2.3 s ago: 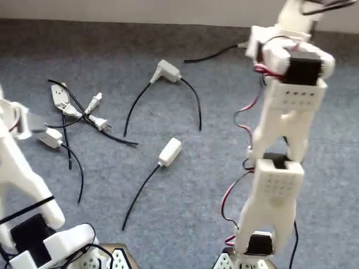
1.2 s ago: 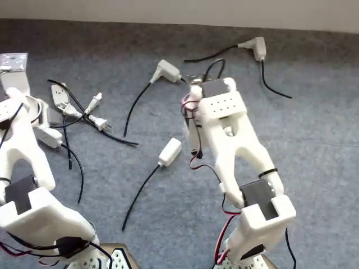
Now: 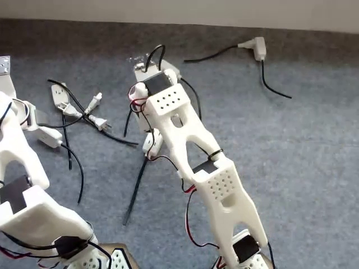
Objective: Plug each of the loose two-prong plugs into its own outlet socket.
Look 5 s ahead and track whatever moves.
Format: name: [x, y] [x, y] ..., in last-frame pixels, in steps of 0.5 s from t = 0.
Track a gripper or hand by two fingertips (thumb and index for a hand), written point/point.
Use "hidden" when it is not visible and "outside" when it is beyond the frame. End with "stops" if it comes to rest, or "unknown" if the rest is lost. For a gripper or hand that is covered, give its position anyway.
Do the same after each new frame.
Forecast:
white two-prong plug with black cord: [93, 104] [93, 104] [93, 104] [93, 104] hidden [96, 76] [118, 93] [134, 105] [145, 113] [156, 121] [159, 123]
left gripper: [47, 122]/[37, 125] [77, 114]/[66, 111] [95, 109]/[83, 102] [94, 109]/[84, 102] [90, 103]/[84, 98] [95, 82]/[89, 75] [116, 99]/[109, 92] [134, 110]/[125, 104] [149, 117]/[138, 112] [164, 123]/[152, 121] [167, 124]/[155, 123]
right gripper: [148, 131]/[153, 129] [195, 109]/[201, 108] [225, 118]/[231, 117] [229, 171]/[234, 170] [227, 169]/[233, 169] [227, 169]/[232, 168] [226, 169]/[231, 169] [226, 162]/[231, 161] [226, 149]/[231, 148] [226, 136]/[232, 135] [195, 92]/[202, 90]

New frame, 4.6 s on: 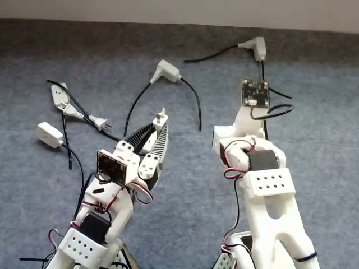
white two-prong plug with black cord: [159, 123] [159, 123] [160, 124] [161, 126] [159, 123] [158, 123] [161, 125] [162, 122] [164, 117] hidden hidden
left gripper: [167, 124]/[155, 123] [167, 124]/[155, 123] [167, 125]/[157, 123] [168, 126]/[158, 124] [165, 124]/[155, 121] [164, 123]/[155, 121] [167, 126]/[158, 123] [168, 122]/[159, 120] [169, 119]/[159, 117] [164, 117]/[154, 116] [158, 115]/[149, 115]
right gripper: [226, 133]/[232, 133] [187, 81]/[195, 80] [178, 91]/[184, 89] [169, 100]/[173, 98] [164, 87]/[169, 86] [163, 85]/[168, 84] [169, 101]/[172, 99] [170, 97]/[173, 96] [194, 87]/[198, 85] [220, 123]/[225, 122] [246, 171]/[251, 173]

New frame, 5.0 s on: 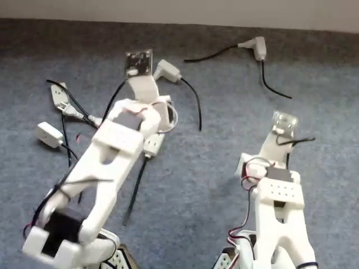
white outlet socket with black cord: [154, 142] [154, 142] [154, 142] [154, 142] [154, 142] [154, 142] [153, 145] [153, 149] [147, 149] [142, 149] [142, 149]
white two-prong plug with black cord: hidden [155, 127] hidden hidden [153, 130] [153, 130] [154, 132] [154, 136] [151, 138] [148, 141] [148, 142]
left gripper: [158, 115]/[149, 115] [158, 123]/[149, 127] [155, 132]/[146, 136] [154, 129]/[145, 134] [154, 127]/[145, 133] [154, 127]/[145, 133] [155, 130]/[146, 135] [156, 134]/[148, 139] [155, 136]/[143, 140] [157, 133]/[141, 136] [168, 110]/[142, 112]

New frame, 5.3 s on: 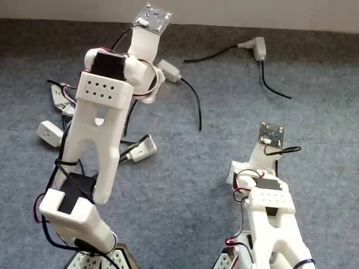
white outlet socket with black cord: [142, 149] [142, 149] [142, 149] [142, 149] [142, 149] [145, 125] [149, 95] hidden [186, 48] [186, 58] [186, 59]
white two-prong plug with black cord: [148, 142] [148, 142] hidden hidden hidden hidden hidden [172, 55] hidden hidden [178, 54]
left gripper: [167, 95]/[140, 91] [146, 136]/[134, 116] [146, 157]/[137, 135] [148, 159]/[139, 141] [143, 165]/[135, 144] [144, 141]/[135, 121] [146, 109]/[137, 92] [165, 56]/[158, 43] [183, 54]/[176, 41] [183, 62]/[176, 52] [178, 46]/[162, 24]
human hand on the left: outside outside outside outside outside outside outside outside [16, 244]/[13, 230] [29, 249]/[4, 239] outside

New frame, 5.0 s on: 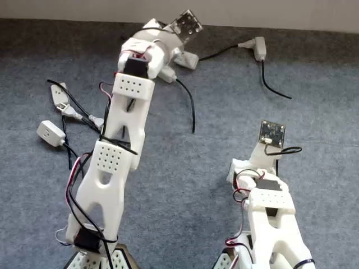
white two-prong plug with black cord: [178, 54] [184, 73] stops
left gripper: [178, 46]/[162, 24] [140, 18]/[126, 7] [70, 53]/[48, 56] [64, 99]/[43, 109] [63, 129]/[42, 142] [64, 128]/[42, 140] [60, 120]/[39, 134] [60, 123]/[41, 136] [61, 126]/[43, 138] [61, 113]/[44, 122] [61, 100]/[45, 107]

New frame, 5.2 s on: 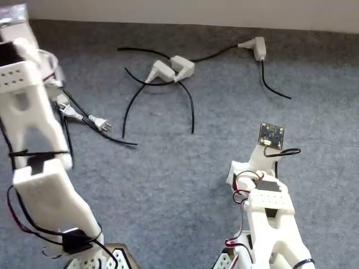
white outlet socket with black cord: hidden hidden hidden [212, 155] [205, 149] [202, 149] [198, 149] [194, 150] [190, 155] [190, 168] [188, 168]
left gripper: [61, 95]/[46, 101] [150, 129]/[134, 127] [211, 154]/[196, 149] [220, 160]/[205, 154] [216, 153]/[201, 148] [212, 150]/[200, 145] [208, 148]/[199, 143] [200, 144]/[194, 140] [193, 148]/[188, 145] [205, 160]/[200, 157] [201, 123]/[195, 120]
right gripper: [241, 177]/[247, 178] [260, 178]/[265, 180] [275, 179]/[279, 182] [278, 179]/[282, 183] [277, 178]/[281, 182] [275, 177]/[279, 181] [274, 177]/[278, 181] [273, 177]/[277, 180] [273, 177]/[277, 180] [270, 176]/[274, 179] [260, 174]/[265, 176]

